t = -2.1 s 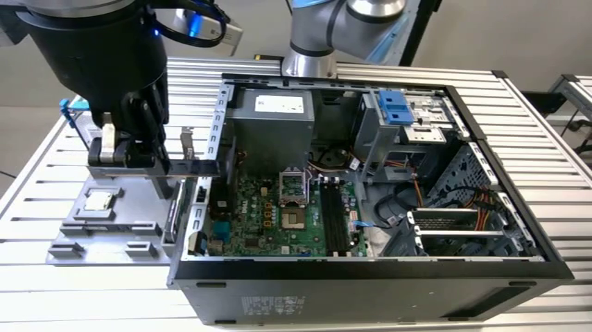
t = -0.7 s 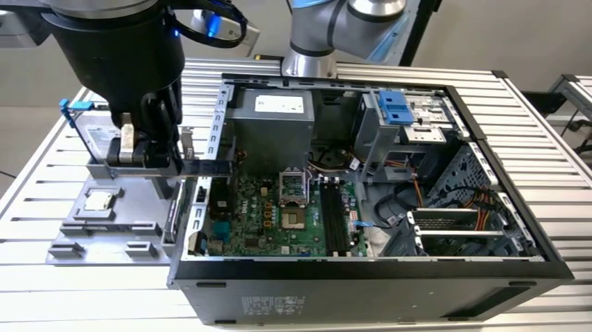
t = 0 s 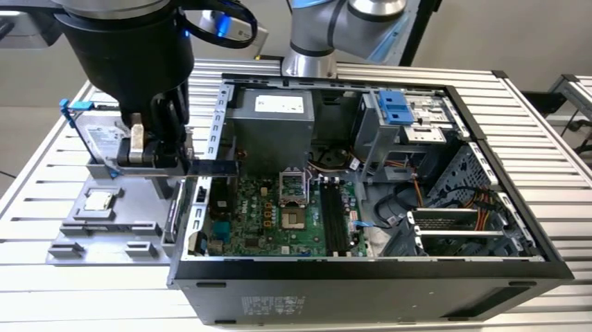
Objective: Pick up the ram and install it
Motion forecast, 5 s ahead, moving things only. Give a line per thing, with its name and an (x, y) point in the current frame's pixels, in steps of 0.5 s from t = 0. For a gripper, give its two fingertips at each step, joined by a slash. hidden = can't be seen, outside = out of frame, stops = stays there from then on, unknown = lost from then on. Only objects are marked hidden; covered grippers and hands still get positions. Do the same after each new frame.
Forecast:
RAM stick: (179, 169) (186, 169) (191, 169) (196, 169) (200, 169) (205, 169) (210, 169) (216, 169) (222, 169) (227, 169) (232, 168)
gripper: (181, 168)/(181, 168) (185, 168)/(185, 168) (192, 168)/(192, 168) (196, 168)/(196, 168) (200, 168)/(200, 168) (205, 168)/(205, 168) (210, 168)/(210, 168) (217, 168)/(217, 168) (223, 168)/(223, 168) (229, 168)/(229, 168) (234, 168)/(234, 168)

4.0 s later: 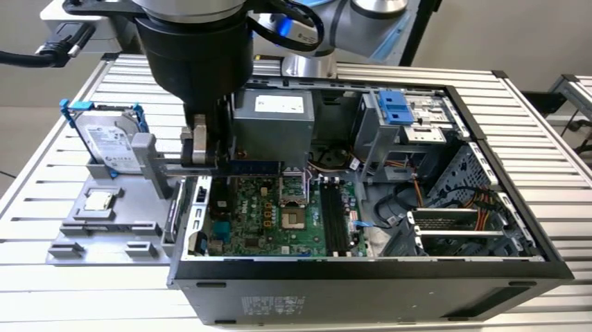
RAM stick: (222, 169) (227, 169) (232, 168) (237, 168) (242, 168) (247, 168) (252, 168) (257, 168) (263, 168) (267, 168) (273, 168)
gripper: (223, 168)/(223, 168) (229, 168)/(229, 168) (234, 168)/(234, 168) (239, 168)/(239, 168) (244, 168)/(244, 168) (249, 168)/(249, 168) (254, 168)/(254, 168) (259, 168)/(259, 168) (264, 168)/(264, 168) (269, 168)/(269, 168) (274, 168)/(274, 168)

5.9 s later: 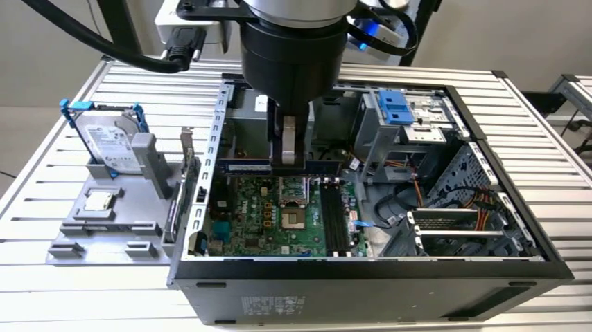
RAM stick: (281, 168) (286, 168) (290, 168) (294, 168) (299, 168) (304, 168) (310, 168) (314, 168) (319, 168) (323, 168) (328, 168)
gripper: (283, 169)/(283, 169) (287, 169)/(287, 169) (292, 169)/(292, 169) (296, 169)/(296, 169) (301, 169)/(301, 169) (306, 169)/(306, 169) (310, 169)/(310, 169) (315, 169)/(315, 169) (319, 169)/(319, 169) (323, 169)/(323, 169) (327, 169)/(327, 169)

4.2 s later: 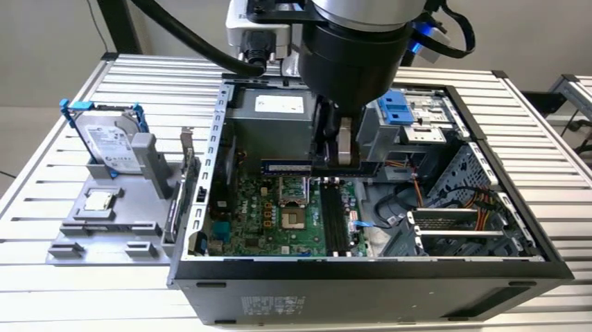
RAM stick: (321, 168) (325, 168) (329, 168) (333, 168) (337, 168) (340, 168) (344, 168) (349, 169) (353, 169) stops
gripper: (321, 169)/(321, 169) (325, 169)/(325, 169) (328, 169)/(328, 169) (332, 169)/(332, 169) (336, 169)/(336, 169) (339, 169)/(339, 169) (342, 169)/(342, 169) (346, 169)/(346, 169) (349, 169)/(349, 169) stops

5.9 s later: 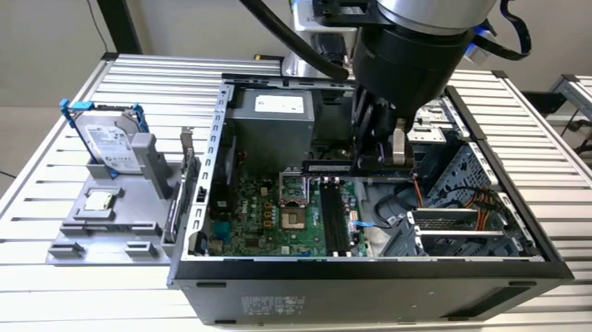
RAM stick: (362, 169) (371, 169) (378, 169) (385, 169) (393, 169) (405, 169) (408, 170) (410, 170) (410, 170) (408, 164) (406, 159)
gripper: (359, 169)/(359, 169) (368, 169)/(368, 169) (377, 170)/(377, 170) (378, 170)/(378, 170) (389, 170)/(389, 170) (400, 170)/(400, 170) (404, 170)/(404, 170) (404, 170)/(404, 170) (404, 169)/(404, 169) (402, 165)/(402, 165) (400, 159)/(400, 159)

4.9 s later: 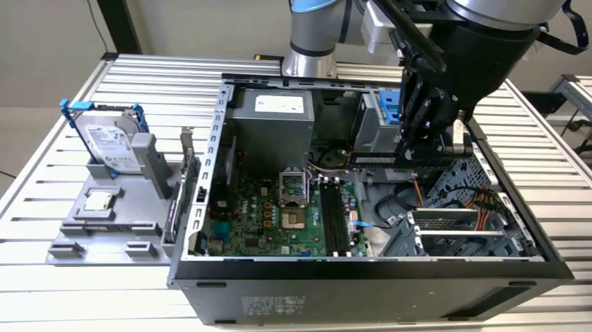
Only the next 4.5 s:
RAM stick: (406, 160) (404, 155) (402, 149) (399, 144) (396, 139) (393, 135) (391, 130) (389, 127) (388, 125) (386, 122)
gripper: (401, 161)/(401, 161) (399, 155)/(399, 155) (397, 151)/(397, 151) (395, 145)/(395, 145) (393, 139)/(393, 139) (390, 133)/(390, 133) (388, 131)/(388, 131) (386, 129)/(386, 129) (384, 126)/(384, 126) (383, 124)/(383, 124)

